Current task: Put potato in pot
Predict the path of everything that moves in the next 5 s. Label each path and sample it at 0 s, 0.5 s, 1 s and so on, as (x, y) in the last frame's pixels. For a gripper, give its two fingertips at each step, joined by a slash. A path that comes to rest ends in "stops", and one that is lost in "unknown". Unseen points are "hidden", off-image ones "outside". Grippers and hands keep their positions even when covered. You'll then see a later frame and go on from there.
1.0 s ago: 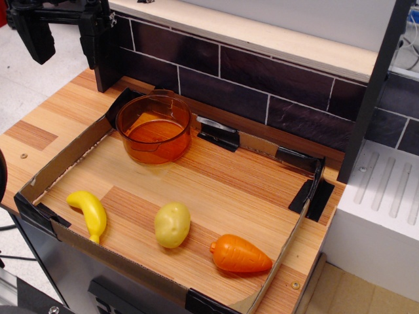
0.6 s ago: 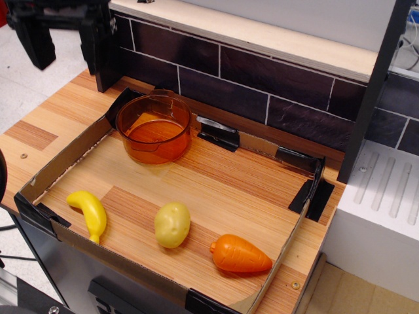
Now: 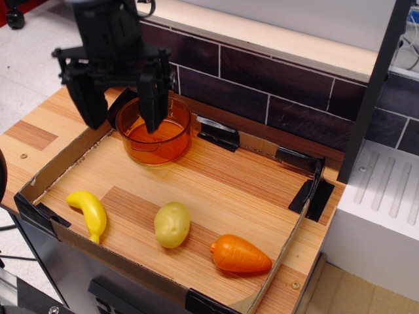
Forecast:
yellow toy potato: (172, 225) (172, 225) (172, 225) (171, 225) (164, 222) (167, 215) (153, 166) (146, 107) (149, 123) (141, 128) (145, 126)
black robot gripper: (96, 127)/(151, 132) (110, 168)/(165, 178) (111, 194)/(166, 207) (121, 208)/(174, 221) (134, 225)/(186, 238) (145, 224)/(187, 234) (131, 181)/(177, 183) (125, 121)/(170, 118) (121, 113)/(170, 110) (120, 110)/(171, 107) (119, 90)/(174, 86)

